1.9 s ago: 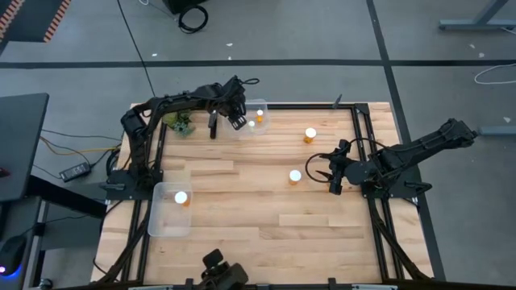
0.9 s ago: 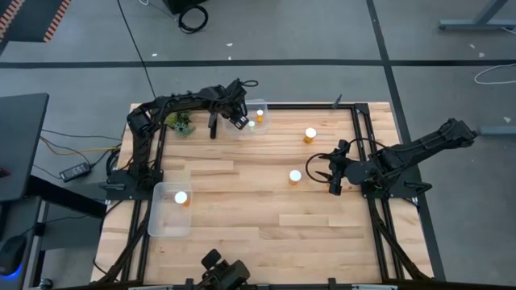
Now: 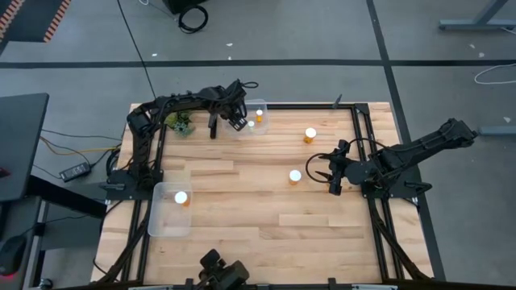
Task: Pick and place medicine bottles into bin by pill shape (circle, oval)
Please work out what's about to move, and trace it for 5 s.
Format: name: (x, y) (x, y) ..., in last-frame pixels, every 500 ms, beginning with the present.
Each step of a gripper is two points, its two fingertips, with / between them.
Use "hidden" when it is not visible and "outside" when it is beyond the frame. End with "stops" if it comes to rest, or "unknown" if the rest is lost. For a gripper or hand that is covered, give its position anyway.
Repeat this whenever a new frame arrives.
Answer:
large orange pill bottle with white cap: (294, 177) (294, 177) (294, 177) (294, 177) (288, 177) (278, 178) (268, 178) (259, 177) (252, 176) stops
robot's left gripper: (231, 114)/(237, 120) (231, 105)/(237, 112) (247, 120)/(250, 128) (246, 137)/(246, 144) (239, 136)/(239, 143) (239, 136)/(240, 143) (238, 142)/(239, 149) (231, 145)/(231, 152) (233, 147)/(234, 154) (238, 151)/(239, 159) (243, 158)/(243, 169)
robot's right gripper: (316, 172)/(319, 158) (315, 173)/(318, 159) (309, 180)/(311, 167) (303, 175)/(307, 163) (295, 179)/(298, 167) (285, 180)/(288, 168) (270, 181)/(271, 168) (258, 181)/(259, 169) (271, 176)/(272, 164) (288, 171)/(290, 158) (297, 170)/(300, 156)

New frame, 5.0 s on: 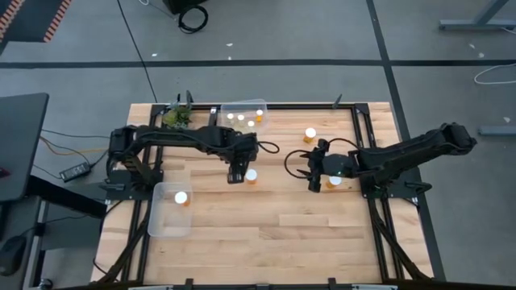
robot's left gripper: (243, 158)/(243, 169) (254, 167)/(254, 181) (256, 170)/(256, 184) (254, 172)/(253, 186) (252, 174)/(251, 187) (251, 178)/(250, 188) (246, 188)/(245, 199) (233, 201)/(232, 212) (222, 201)/(221, 213) (209, 204)/(209, 216) (191, 210)/(194, 223)

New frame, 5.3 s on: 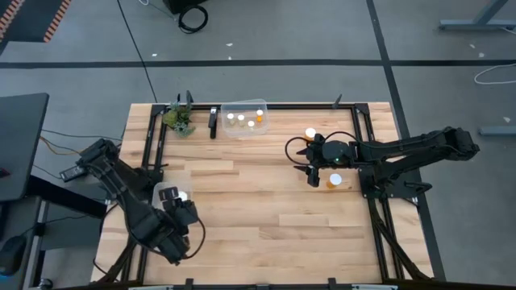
robot's left gripper: (184, 207)/(187, 219) (178, 202)/(181, 214) (173, 209)/(176, 221) (171, 212)/(175, 223) (168, 213)/(173, 225) (167, 214)/(172, 226) (166, 213)/(171, 225) (160, 207)/(166, 219) (169, 201)/(173, 213) (174, 199)/(178, 210) (174, 200)/(177, 210)
robot's right gripper: (294, 167)/(296, 154) (294, 167)/(296, 154) (293, 167)/(297, 154) (293, 166)/(297, 154) (293, 167)/(296, 154) (293, 167)/(296, 154) (293, 167)/(296, 154) (296, 167)/(299, 155) (308, 151)/(314, 141) (315, 146)/(321, 136) (310, 143)/(316, 131)

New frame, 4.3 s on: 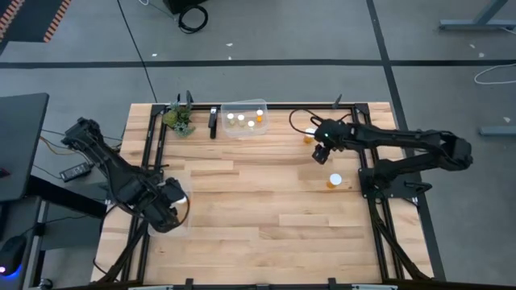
large orange pill bottle with white cap: (310, 135) (310, 135) (310, 135) (307, 137) (296, 145) (281, 165) (273, 173) (265, 183) (257, 193) (251, 198) (251, 201)
robot's left gripper: (172, 200)/(176, 211) (174, 200)/(177, 210) (174, 200)/(177, 210) (173, 201)/(176, 211) (173, 201)/(176, 211) (173, 201)/(176, 211) (173, 201)/(176, 211) (175, 203)/(178, 213) (175, 203)/(178, 213) (175, 204)/(178, 214) (183, 206)/(185, 216)
robot's right gripper: (316, 147)/(323, 138) (315, 144)/(321, 131) (307, 142)/(312, 130) (305, 141)/(309, 132) (292, 152)/(295, 142) (280, 170)/(281, 159) (274, 179)/(274, 168) (268, 187)/(269, 175) (249, 201)/(247, 189) (251, 206)/(249, 195) (251, 208)/(248, 194)

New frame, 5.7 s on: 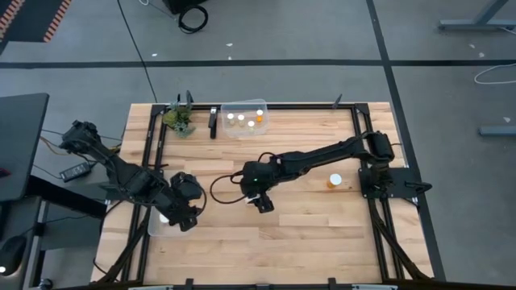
robot's left gripper: (200, 198)/(203, 210) (217, 193)/(220, 205) (232, 188)/(235, 199) (241, 188)/(244, 199) (249, 185)/(251, 202) (255, 189)/(256, 206) (256, 193)/(255, 210) (253, 195)/(252, 210) (252, 197)/(251, 208) (243, 201)/(242, 212) (230, 203)/(229, 215)
robot's right gripper: (249, 204)/(244, 188) (259, 192)/(257, 176) (283, 185)/(282, 168) (296, 179)/(296, 162) stops

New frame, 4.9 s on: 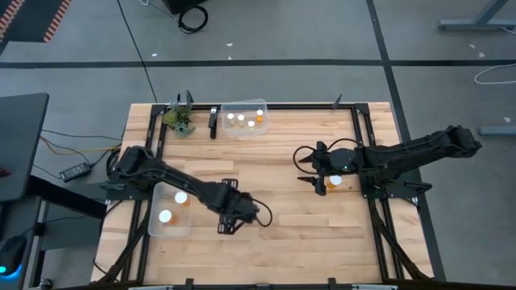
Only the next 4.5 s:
robot's left gripper: (233, 202)/(232, 214) (216, 205)/(216, 218) (199, 207)/(200, 219) (183, 209)/(187, 222) (180, 213)/(184, 224) (179, 214)/(184, 224) (180, 215)/(185, 226) (180, 215)/(186, 227) (178, 212)/(183, 226) (184, 204)/(189, 218)
robot's right gripper: (298, 178)/(299, 162) (297, 176)/(299, 160) (296, 173)/(299, 158) (296, 173)/(299, 159) (296, 173)/(299, 159) (296, 173)/(299, 158) (296, 173)/(299, 159) (296, 173)/(299, 159) (296, 174)/(299, 160) (310, 179)/(314, 165)

